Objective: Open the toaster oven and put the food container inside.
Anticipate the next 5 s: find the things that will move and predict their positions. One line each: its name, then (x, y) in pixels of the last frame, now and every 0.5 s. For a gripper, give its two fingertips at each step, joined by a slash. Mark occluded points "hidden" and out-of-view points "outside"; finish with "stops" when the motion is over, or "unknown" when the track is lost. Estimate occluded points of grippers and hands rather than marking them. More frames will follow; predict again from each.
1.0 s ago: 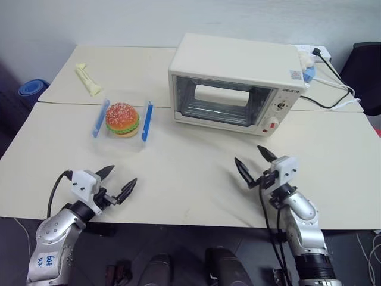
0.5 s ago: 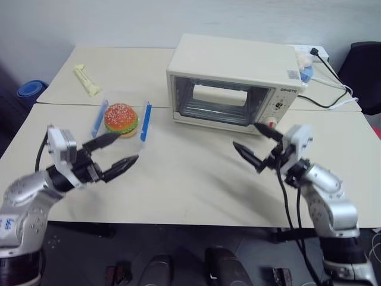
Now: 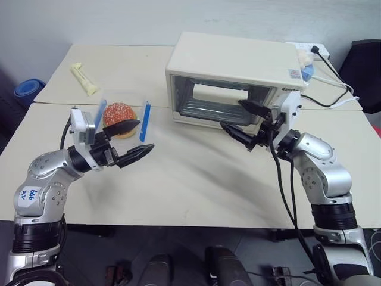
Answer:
glass toaster oven door with white handle: (220, 101) (220, 101) (219, 108) (219, 115) (219, 125) (217, 135) (214, 144) (217, 148) stops
clear food container with blue clips holding a burger: (120, 123) (120, 123) (120, 123) (120, 123) (122, 123) (123, 123) (125, 123) (131, 122) (131, 121) (133, 122) (148, 129)
left gripper: (141, 122)/(154, 145) (141, 127)/(154, 151) (153, 116)/(162, 132) (165, 105)/(170, 113) (178, 101)/(180, 104) (156, 119)/(166, 128) (134, 137)/(152, 151) (72, 178)/(98, 179) (101, 142)/(117, 137) (134, 130)/(137, 133) (136, 126)/(139, 129)
right gripper: (238, 101)/(220, 123) (246, 115)/(227, 133) (244, 122)/(225, 142) (241, 129)/(222, 151) (240, 139)/(221, 163) (251, 135)/(232, 161) (261, 131)/(242, 159) (255, 132)/(238, 163) (245, 138)/(231, 170) (250, 142)/(234, 173) (262, 146)/(244, 175)

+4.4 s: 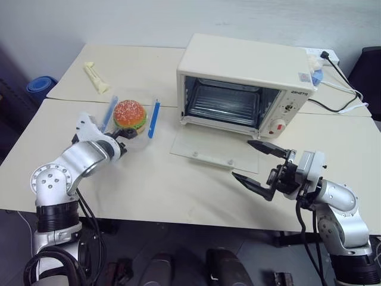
clear food container with blue clips holding a burger: (130, 120) (145, 128) (161, 135) (191, 137) (219, 127) (218, 133) (219, 133) (222, 118) (224, 101) (223, 102) (221, 102)
left gripper: (133, 130)/(137, 133) (135, 127)/(138, 130) (137, 123)/(140, 126) (160, 118)/(161, 122) (186, 114)/(188, 122) (193, 108)/(195, 112) (164, 145)/(166, 148) (177, 128)/(179, 131) (186, 110)/(188, 113) (160, 122)/(163, 125) (149, 132)/(154, 147)
right gripper: (247, 141)/(232, 173) (259, 146)/(242, 175) (272, 150)/(252, 176) (283, 156)/(261, 181) (288, 157)/(263, 181) (289, 156)/(262, 179) (238, 172)/(233, 178) (236, 147)/(233, 151) (235, 119)/(233, 121) (242, 132)/(240, 135) (246, 149)/(243, 151)

